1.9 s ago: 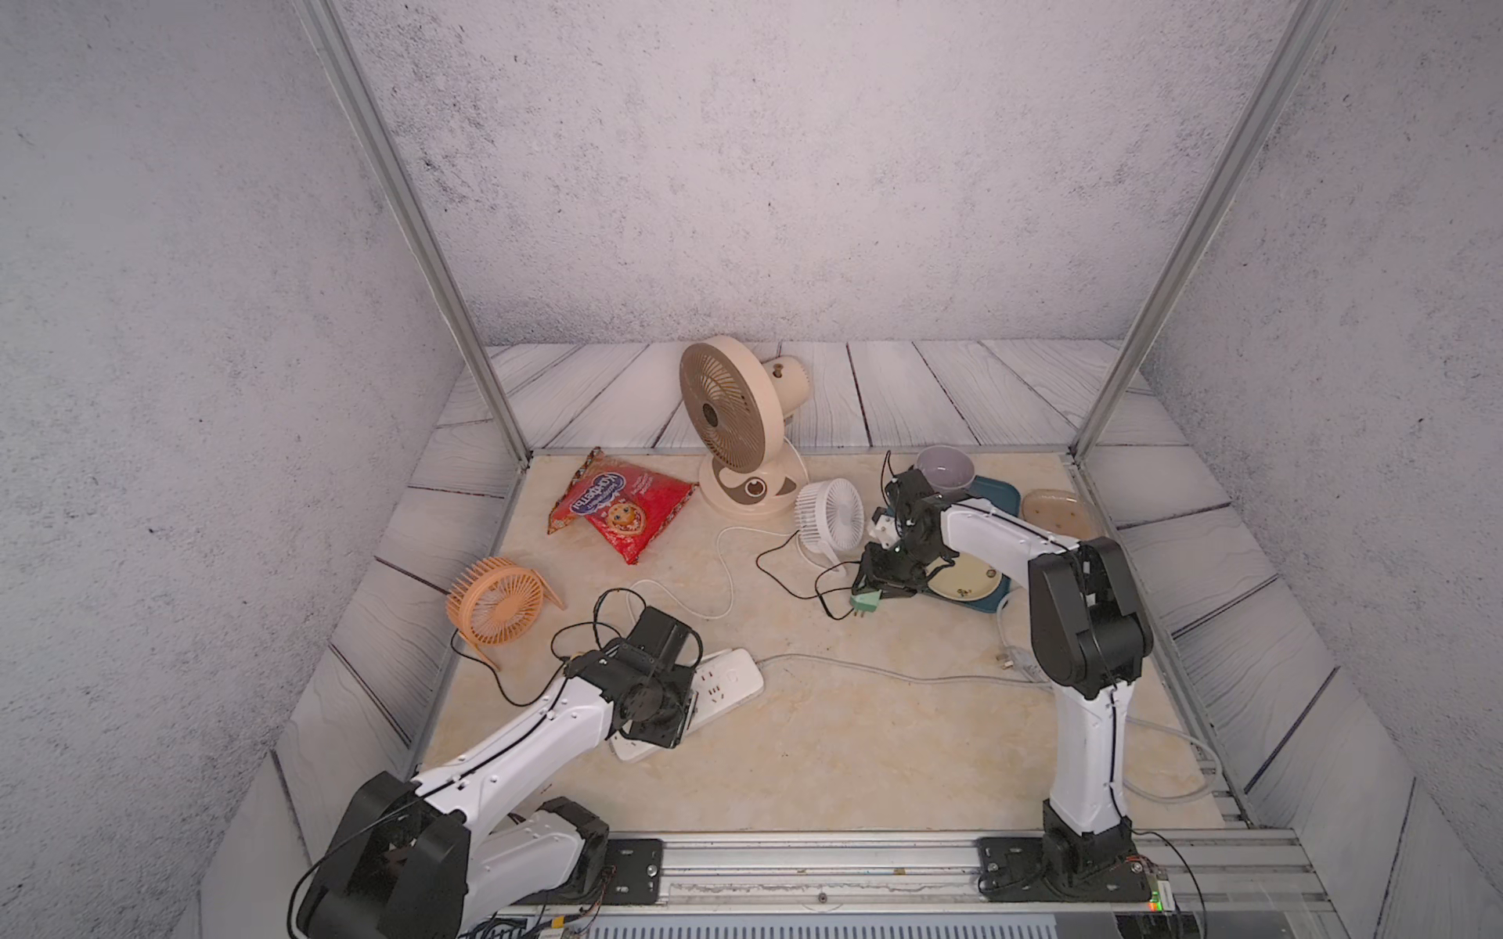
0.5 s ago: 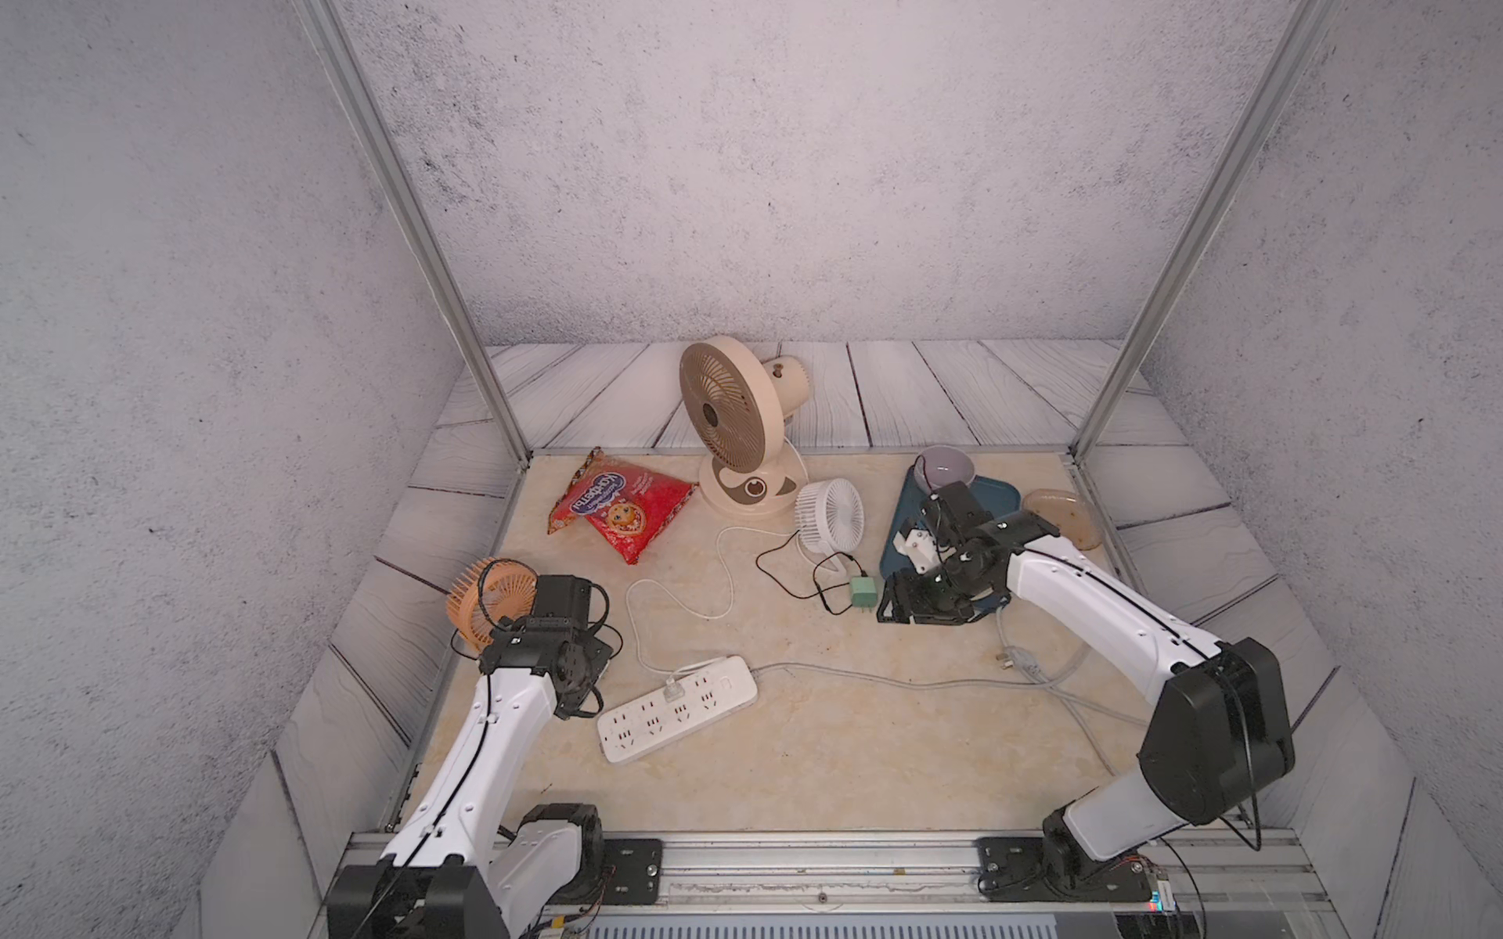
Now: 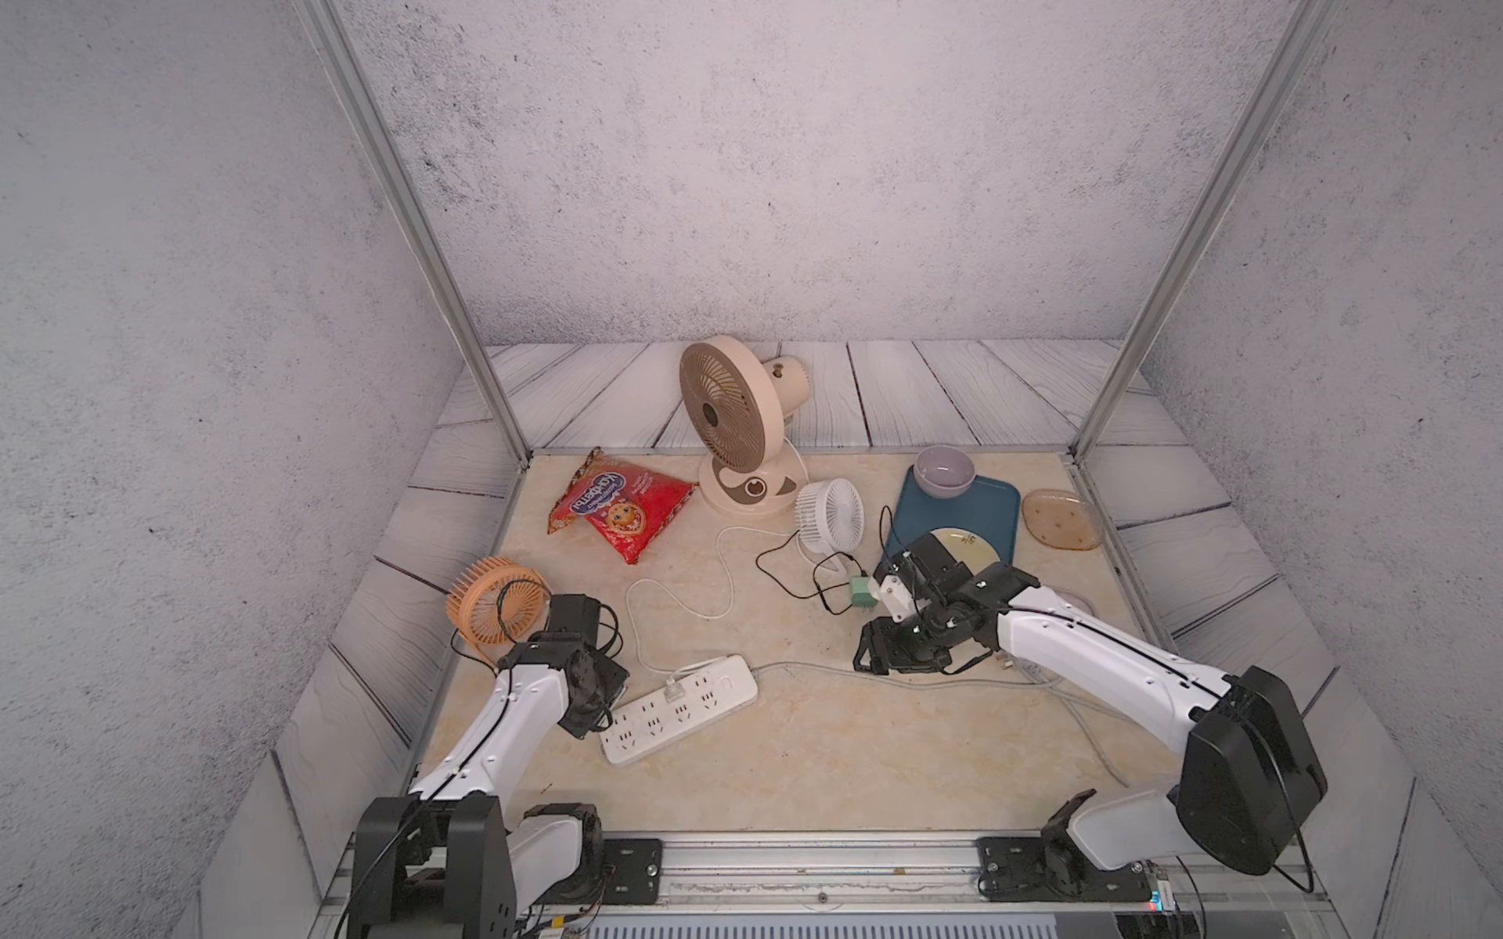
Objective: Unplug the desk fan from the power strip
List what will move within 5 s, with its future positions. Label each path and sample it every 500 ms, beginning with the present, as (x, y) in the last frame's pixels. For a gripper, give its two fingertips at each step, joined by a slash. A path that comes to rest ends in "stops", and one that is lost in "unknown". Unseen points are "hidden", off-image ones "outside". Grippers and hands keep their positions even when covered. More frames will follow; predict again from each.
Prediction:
white power strip: (679, 709) (705, 718) (714, 730) stops
white fan plug: (674, 690) (695, 702) (707, 714) stops
robot's left gripper: (601, 711)/(612, 696) (640, 737)/(650, 724) (658, 716)/(669, 705) (641, 738)/(648, 725) (653, 758)/(660, 742) (681, 760)/(686, 746) (694, 769)/(697, 759) (694, 776)/(697, 766) (698, 781)/(700, 771) (680, 807)/(682, 793) (669, 737)/(672, 726)
robot's right gripper: (855, 667)/(888, 666) (837, 668)/(868, 664) (777, 702)/(801, 683) (713, 721)/(734, 696) (697, 715)/(714, 695) (700, 709)/(704, 704) stops

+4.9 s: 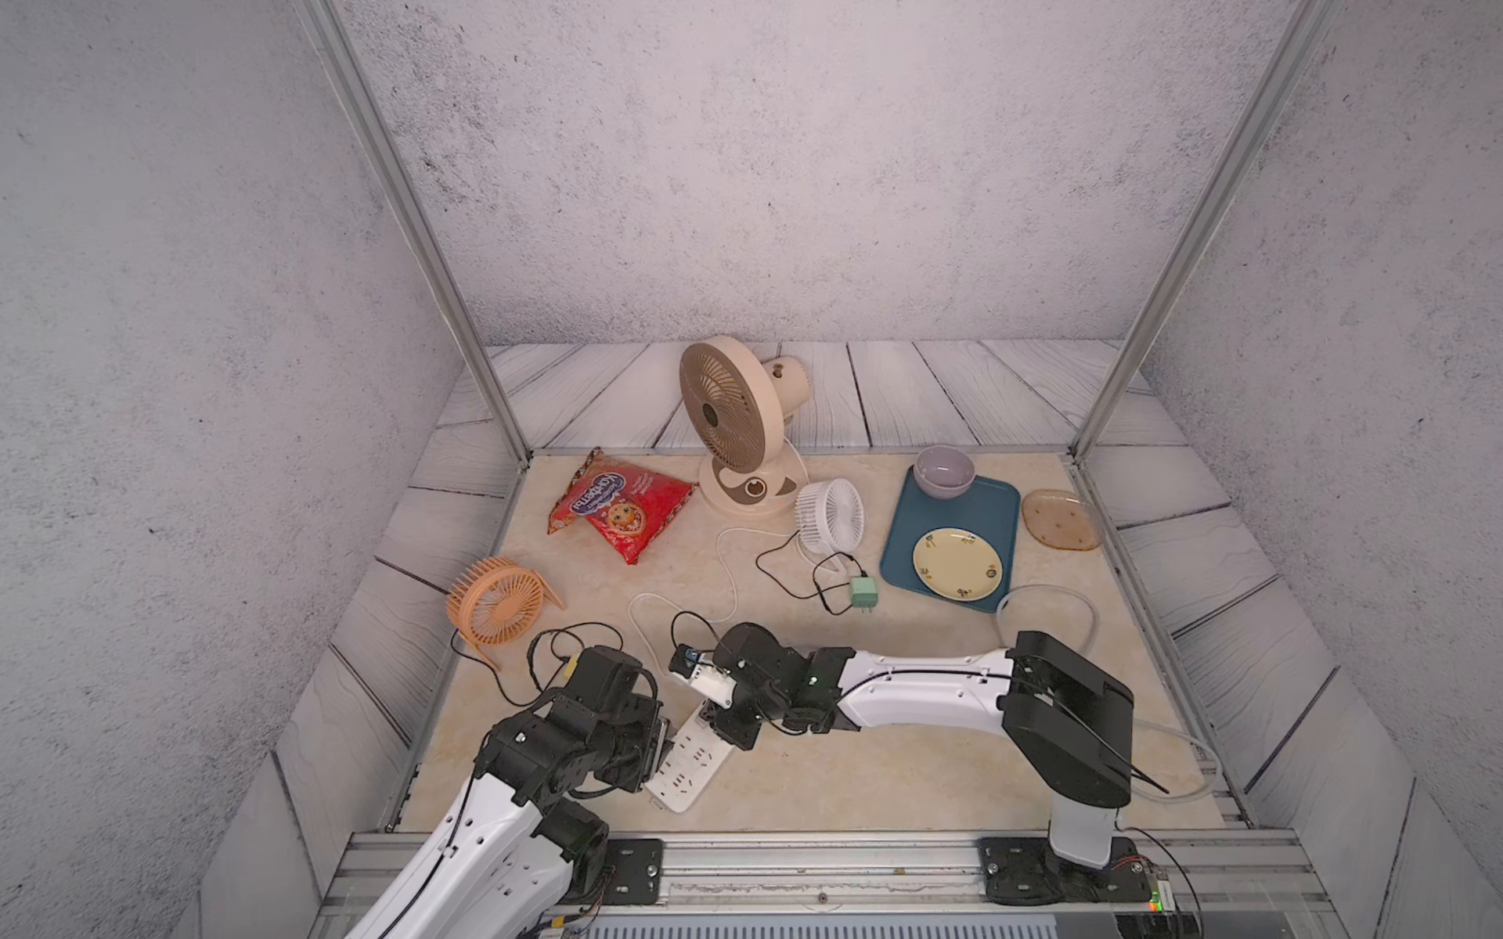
white fan plug: (705, 716) (707, 718) (709, 718) (709, 718) (709, 716) (706, 662) (709, 580) (713, 554) (706, 563) stops
robot's left gripper: (670, 744)/(673, 732) (684, 752)/(686, 740) (700, 763)/(702, 752) (698, 766)/(699, 757) (699, 766)/(700, 758) (697, 768)/(697, 760) (663, 762)/(667, 741) (631, 694)/(640, 670) (621, 712)/(634, 680) (617, 790)/(645, 734) (659, 781)/(687, 729)
robot's right gripper: (702, 716)/(705, 710) (702, 718)/(705, 712) (702, 718)/(705, 712) (704, 721)/(706, 714) (708, 718)/(711, 712) (686, 678)/(688, 672) (710, 561)/(715, 557) (718, 542)/(722, 539) (702, 549)/(722, 536) (701, 556)/(733, 529) (766, 587)/(798, 548)

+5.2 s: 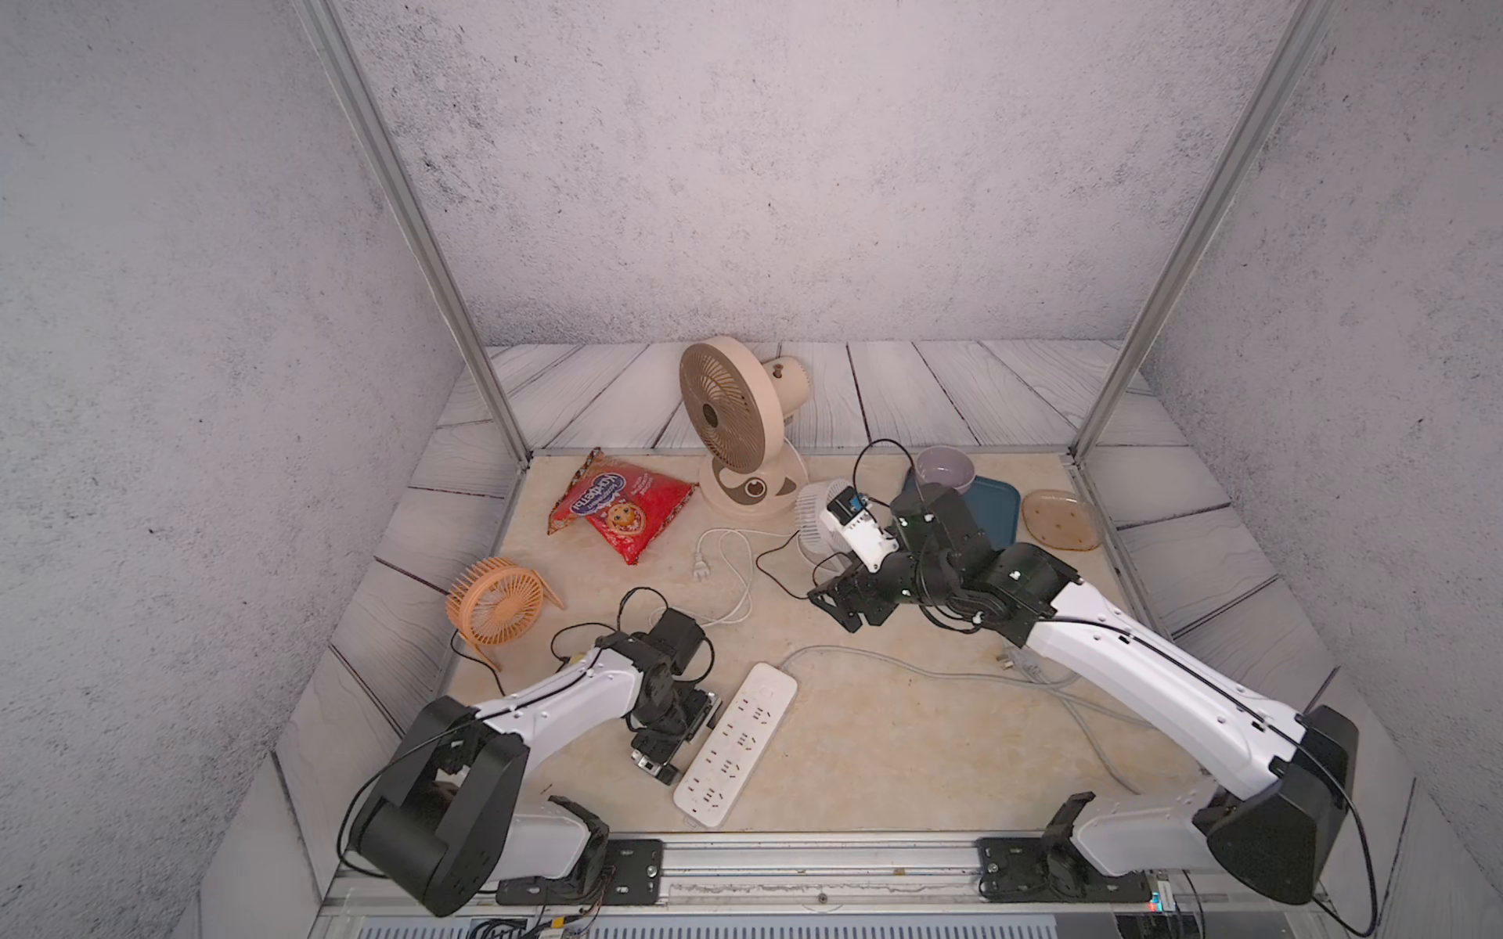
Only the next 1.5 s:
robot's left gripper: (683, 777)/(713, 728) (676, 668)/(713, 629) (560, 551)/(618, 529) (550, 584)/(608, 577)
robot's right gripper: (811, 594)/(850, 558) (936, 587)/(996, 580) (970, 586)/(1029, 588) (988, 572)/(1046, 579)

